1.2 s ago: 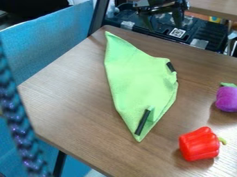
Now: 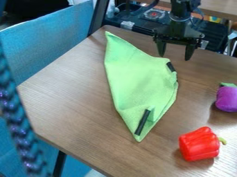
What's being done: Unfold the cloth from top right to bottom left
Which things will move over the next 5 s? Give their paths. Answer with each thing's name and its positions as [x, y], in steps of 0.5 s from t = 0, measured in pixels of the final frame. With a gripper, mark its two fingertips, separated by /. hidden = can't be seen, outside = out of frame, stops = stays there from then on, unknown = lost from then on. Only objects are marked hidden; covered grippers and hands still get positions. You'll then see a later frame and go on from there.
green cloth with black tabs: [139, 85] [139, 85] [139, 85] [139, 85] [141, 84] [142, 84] [144, 86] [143, 87] [136, 86] [129, 87] [121, 89]
black robot gripper: [162, 57]/[187, 61] [161, 60]/[185, 65] [160, 64]/[184, 69] [163, 67]/[180, 71] [169, 70]/[176, 72] [160, 68]/[163, 69] [142, 63]/[146, 63] [123, 59]/[127, 59] [98, 63]/[102, 62] [82, 65]/[86, 64] [71, 67]/[75, 66]

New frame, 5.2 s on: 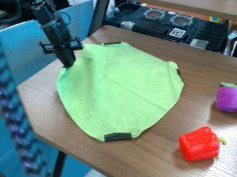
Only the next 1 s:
green cloth with black tabs: [119, 90] [113, 88] [109, 89]
black robot gripper: [67, 68]/[71, 67] [56, 63]/[60, 62] [46, 62]/[57, 61]

